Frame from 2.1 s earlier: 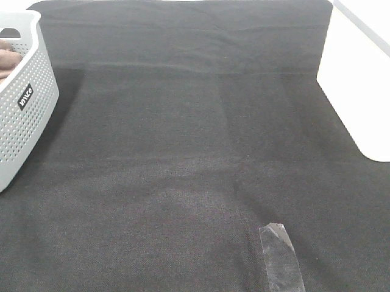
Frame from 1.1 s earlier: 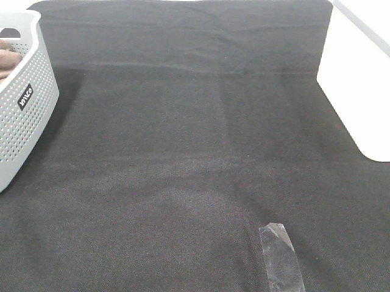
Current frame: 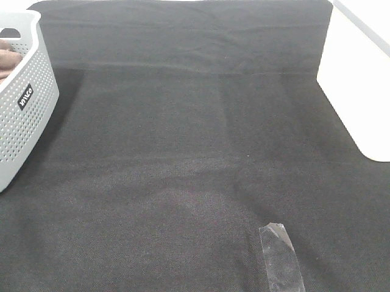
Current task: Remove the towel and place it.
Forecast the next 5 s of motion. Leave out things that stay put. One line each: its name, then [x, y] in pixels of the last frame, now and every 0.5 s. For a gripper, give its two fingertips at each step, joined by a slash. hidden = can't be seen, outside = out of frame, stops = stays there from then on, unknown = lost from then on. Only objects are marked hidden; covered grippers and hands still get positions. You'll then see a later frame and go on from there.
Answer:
brown towel: [7, 61] [7, 61] [7, 61] [7, 61] [7, 61] [7, 61] [7, 61] [7, 59] [7, 52] [25, 43] [80, 48]
right gripper: outside outside outside outside outside outside outside outside outside [318, 97]/[351, 59] [241, 78]/[261, 49]

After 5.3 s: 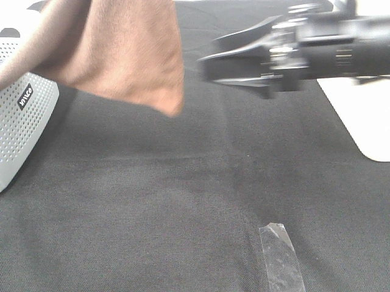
brown towel: [110, 51] [117, 46] [122, 50] [117, 47] [112, 55] [175, 59] [197, 57] [182, 51] [189, 47] [186, 46] [184, 45]
right gripper: [200, 68]/[214, 44] [160, 88]/[179, 62] [171, 77]/[174, 74] [177, 58]/[179, 55] outside outside outside outside outside outside outside

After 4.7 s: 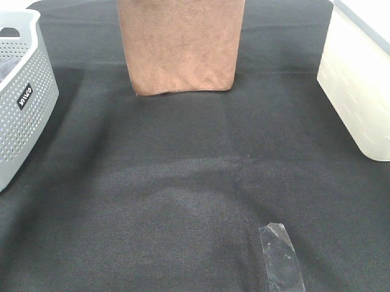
brown towel: [181, 45] [187, 45] [185, 46] [178, 48] [185, 48] [187, 48] [177, 49] [178, 66] [192, 93] [197, 146] [191, 192]
right gripper: outside outside outside outside outside outside outside outside [377, 54]/[378, 50] [376, 117]/[377, 113] [359, 209]/[361, 208]

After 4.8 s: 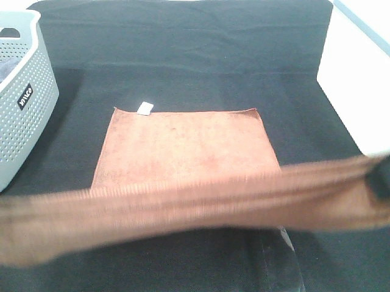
brown towel: [192, 186] [190, 201] [189, 210] stops
left gripper: outside outside outside outside outside outside outside [123, 182]/[112, 190] [120, 133]/[86, 133] [127, 115]/[86, 113] [132, 122]/[94, 120]
right gripper: [368, 184]/[370, 181] [346, 248]/[349, 248] [333, 286]/[336, 288] outside outside outside outside [283, 177]/[291, 181] [260, 112]/[286, 116] [247, 99]/[279, 103] [242, 116]/[274, 117]

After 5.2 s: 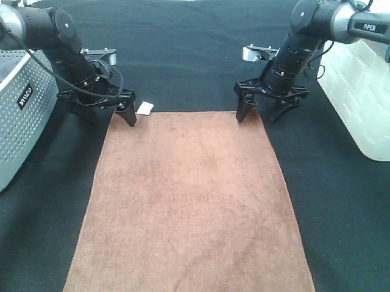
brown towel: [188, 212] [188, 212] [188, 212] [188, 212] [192, 200] [194, 187] [194, 179] [194, 180] [194, 186] [194, 190] [194, 193]
left gripper: [132, 126]/[94, 123] [133, 126]/[96, 124] [140, 128]/[125, 127] [135, 129]/[130, 129] [136, 94]/[133, 94] [139, 60]/[136, 60] [137, 47]/[134, 47] [137, 50]/[134, 50] [139, 64]/[136, 64] [140, 76]/[136, 76] [142, 78]/[134, 79]
right gripper: [239, 122]/[272, 122] [239, 120]/[271, 119] [229, 125]/[252, 123] [243, 123]/[249, 122] [245, 83]/[248, 83] [246, 54]/[249, 54] [252, 45]/[255, 45] [252, 51]/[255, 51] [248, 65]/[251, 65] [248, 70]/[251, 70] [244, 71]/[254, 70]

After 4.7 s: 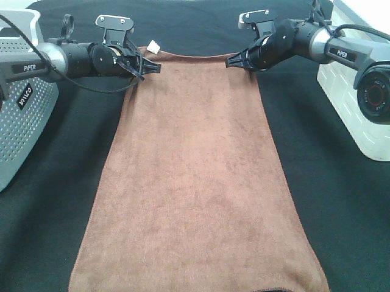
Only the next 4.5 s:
left gripper: [140, 79]/[136, 79] [143, 77]/[133, 79] [139, 49]/[114, 44] [136, 29]/[101, 18] outside outside outside outside outside outside
right gripper: [248, 71]/[251, 71] [242, 71]/[256, 69] [243, 45]/[269, 44] [244, 27]/[278, 26] outside outside outside outside outside outside

